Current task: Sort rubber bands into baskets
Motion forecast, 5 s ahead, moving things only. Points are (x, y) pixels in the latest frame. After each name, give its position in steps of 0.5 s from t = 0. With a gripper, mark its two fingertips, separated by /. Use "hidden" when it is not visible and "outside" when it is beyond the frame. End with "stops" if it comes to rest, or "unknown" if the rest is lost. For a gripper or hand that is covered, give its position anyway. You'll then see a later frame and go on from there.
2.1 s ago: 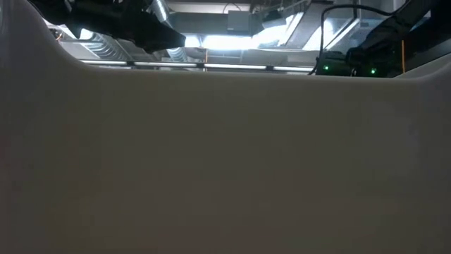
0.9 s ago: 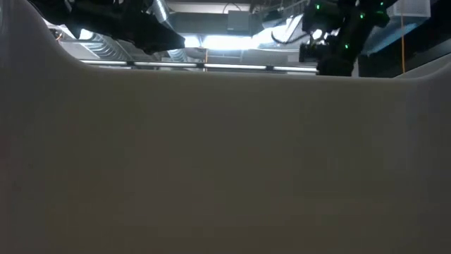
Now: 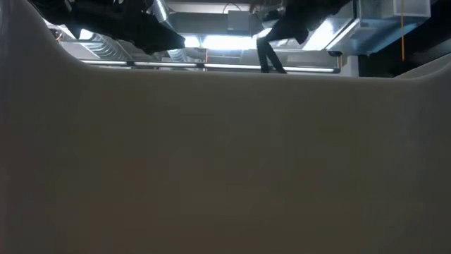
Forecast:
robot's right gripper: (261, 32)/(261, 32) (238, 52)/(238, 53) (237, 88)/(238, 89) (252, 86)/(253, 93) (303, 73)/(303, 79) (339, 91)/(341, 93) (351, 95)/(354, 94) (371, 112)/(375, 107) (393, 138)/(401, 133) (390, 154)/(400, 150) (397, 150)/(398, 150)

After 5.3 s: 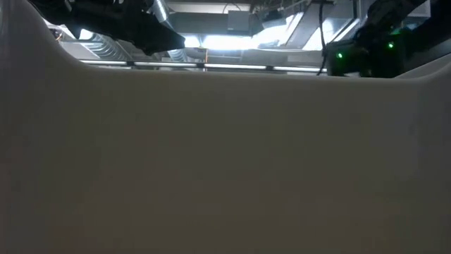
robot's left gripper: (184, 44)/(184, 40) (184, 44)/(184, 40) (184, 44)/(184, 40) (184, 44)/(184, 40) (184, 44)/(184, 40) (184, 43)/(184, 40) (184, 43)/(184, 40) (184, 43)/(184, 39) (185, 36)/(184, 31) (183, 47)/(180, 42) (136, 72)/(124, 65)
robot's right gripper: (383, 138)/(384, 138) (344, 109)/(344, 109) (300, 90)/(300, 90) (262, 69)/(263, 69) (236, 81)/(236, 80) (229, 89)/(230, 89) (231, 100)/(235, 100) (247, 71)/(251, 72) (274, 57)/(276, 61) (292, 40)/(287, 47) (290, 43)/(287, 49)

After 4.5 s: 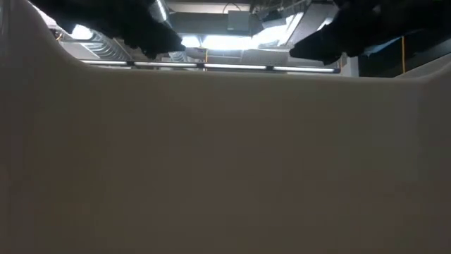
red rubber band: hidden hidden hidden hidden hidden hidden hidden hidden (204, 4) (214, 25) (223, 62)
robot's left gripper: (183, 47)/(180, 42) (136, 72)/(124, 65) (94, 119)/(78, 115) (74, 157)/(57, 157) (65, 175)/(53, 176) (63, 175)/(62, 175) (88, 147)/(87, 147) (121, 102)/(121, 102) (178, 8)/(178, 8) outside (208, 46)/(206, 45)
robot's right gripper: (292, 40)/(287, 47) (290, 43)/(287, 49) (291, 48)/(288, 53) (290, 49)/(288, 54) (290, 49)/(288, 54) (290, 49)/(288, 54) (290, 52)/(288, 56) (290, 52)/(288, 56) (289, 51)/(288, 55) (289, 44)/(287, 50) (292, 46)/(289, 53)

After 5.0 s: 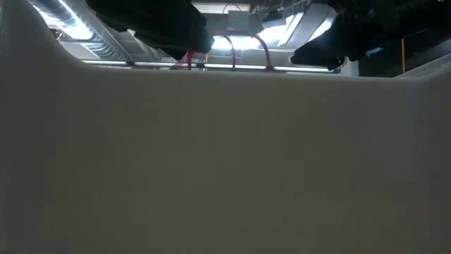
robot's left gripper: (208, 46)/(206, 45) (210, 56)/(200, 47) (159, 12)/outside (2, 41)/outside outside outside outside outside outside outside outside

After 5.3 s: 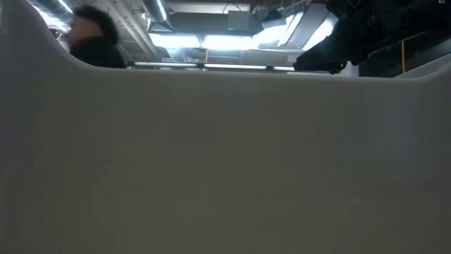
red rubber band: hidden hidden hidden (114, 37) (166, 44) (211, 50) hidden hidden hidden hidden hidden
robot's left gripper: outside outside outside outside outside (218, 13)/(218, 13) (215, 25)/(208, 2) (131, 17)/outside outside outside outside

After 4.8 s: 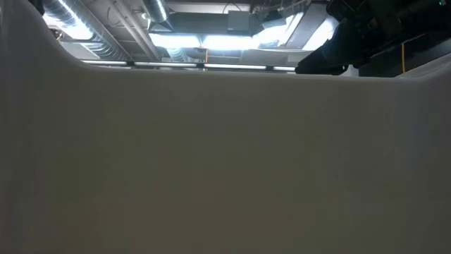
red rubber band: hidden hidden hidden hidden hidden hidden hidden (52, 32) (139, 35) (192, 37) hidden
robot's left gripper: outside outside outside outside outside outside outside outside outside (205, 3)/(205, 2) (214, 44)/(214, 43)

